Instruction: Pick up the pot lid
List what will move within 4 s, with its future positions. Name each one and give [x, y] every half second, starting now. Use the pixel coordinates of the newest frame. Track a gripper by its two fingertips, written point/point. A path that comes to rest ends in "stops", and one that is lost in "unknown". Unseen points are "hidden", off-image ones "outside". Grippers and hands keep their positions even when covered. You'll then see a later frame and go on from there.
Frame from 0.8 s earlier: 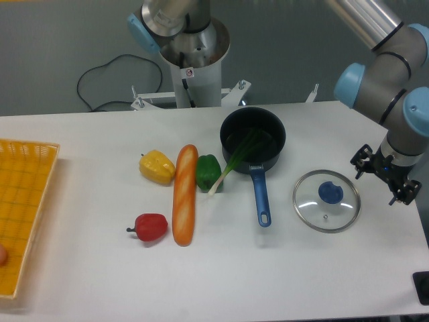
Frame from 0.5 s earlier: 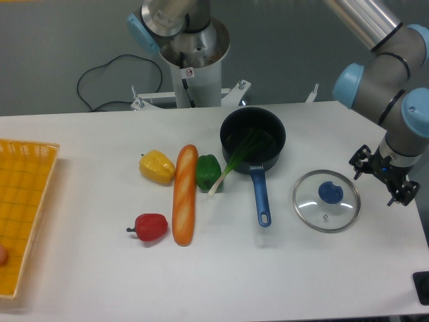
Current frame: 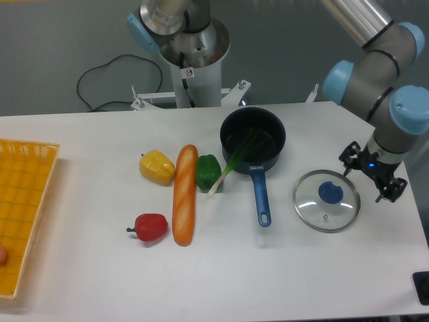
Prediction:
gripper: [381, 201]/[350, 176] [366, 193]/[335, 171] [349, 198]/[320, 174] [346, 207]/[317, 183] [350, 202]/[322, 179] [348, 202]/[320, 179] [344, 204]/[316, 182] [343, 205]/[317, 183] [339, 203]/[320, 186]

